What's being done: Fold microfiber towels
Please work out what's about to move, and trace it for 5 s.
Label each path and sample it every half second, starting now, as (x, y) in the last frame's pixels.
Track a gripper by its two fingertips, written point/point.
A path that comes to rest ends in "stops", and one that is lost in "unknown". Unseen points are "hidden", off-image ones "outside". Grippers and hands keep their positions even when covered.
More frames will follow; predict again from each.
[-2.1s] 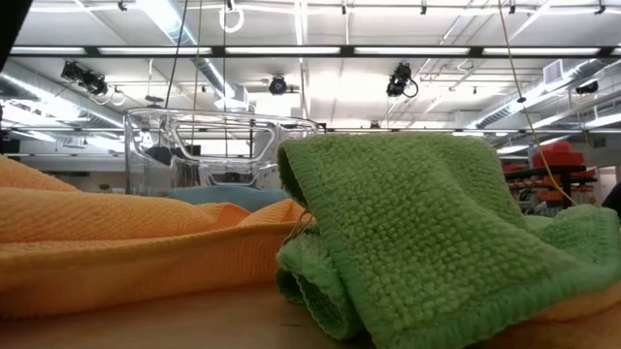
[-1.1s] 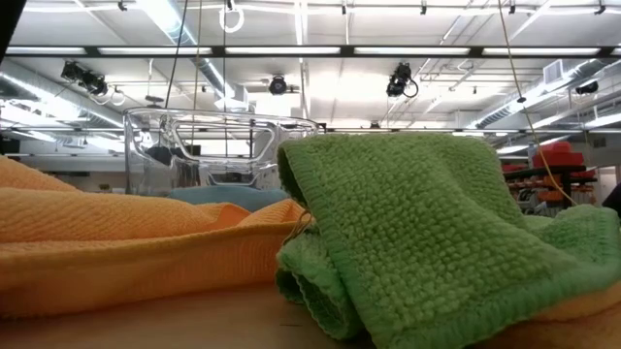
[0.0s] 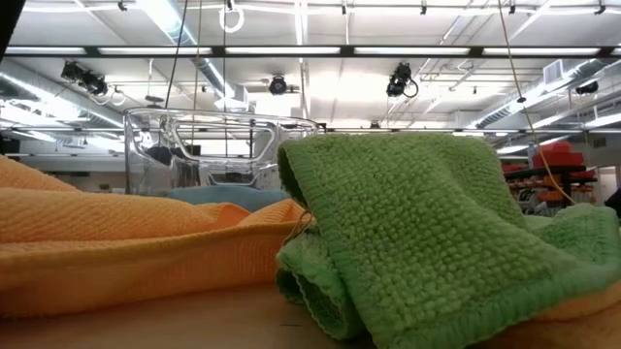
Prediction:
teal microfiber towel: hidden hidden (618, 213) (616, 209) (614, 207) (607, 195) (599, 183) (592, 170) (585, 156) (590, 179) (607, 200)

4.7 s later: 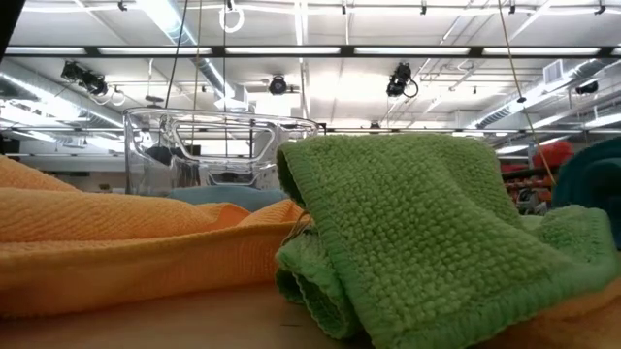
teal microfiber towel: (590, 186) (618, 208) (615, 205) (612, 201) stops
robot's right gripper: outside outside outside outside outside outside (592, 21)/(574, 75) outside/(617, 82) outside outside outside

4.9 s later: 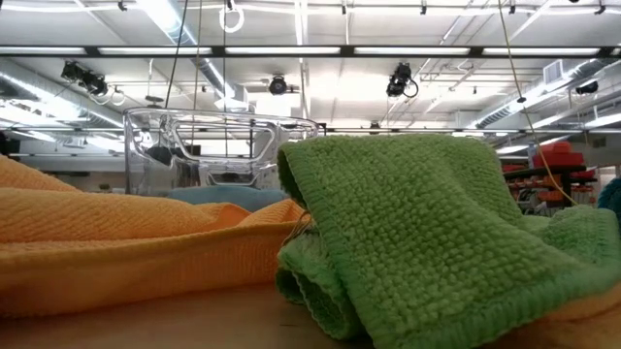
teal microfiber towel: (610, 200) (610, 200) (610, 200) (610, 200) (610, 200) (611, 200) (612, 204) (617, 216) (618, 200) (615, 190) (608, 170)
robot's left gripper: outside outside outside outside outside outside outside (448, 13)/outside (613, 137)/outside outside outside

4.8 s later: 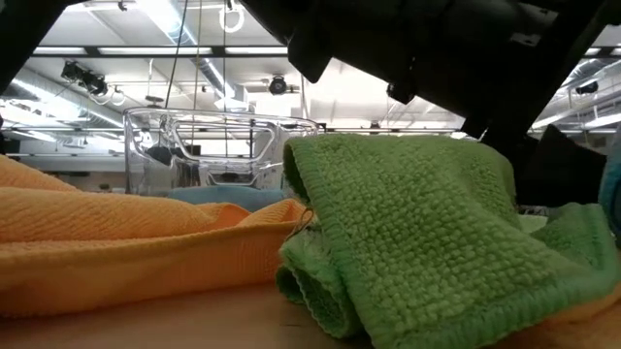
teal microfiber towel: (611, 184) (603, 149) (596, 58) (543, 56) (448, 19) (364, 19) (274, 40) (251, 70) (244, 102) (231, 142) (223, 166)
robot's left gripper: outside outside outside outside outside outside (254, 23)/(252, 18) (234, 50)/(231, 48) (226, 85)/(224, 82) (216, 142)/(214, 140) (208, 179)/(206, 177)
robot's right gripper: outside outside outside outside outside outside outside/(571, 55) (508, 36)/(513, 75) (502, 43)/(509, 80) stops

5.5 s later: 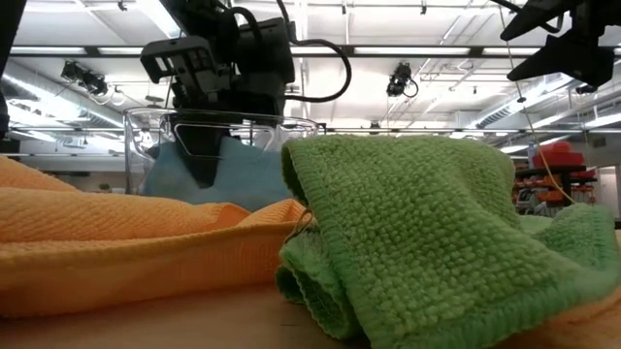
teal microfiber towel: (219, 180) (217, 179) (222, 183) (234, 189) (244, 193) (244, 196) (237, 201) (241, 198) stops
clear plastic bin: (221, 169) (221, 169) (221, 169) (221, 169) (221, 169) (221, 169) (203, 169) (201, 169) stops
robot's left gripper: (209, 190)/(207, 186) (204, 190)/(201, 185) (212, 206)/(203, 188) (219, 205)/(209, 188) (241, 184)/(240, 171) (260, 195)/(256, 184) (242, 215)/(237, 210) (268, 178)/(264, 165) (257, 198)/(240, 176) (237, 229)/(219, 207) (230, 230)/(218, 216)

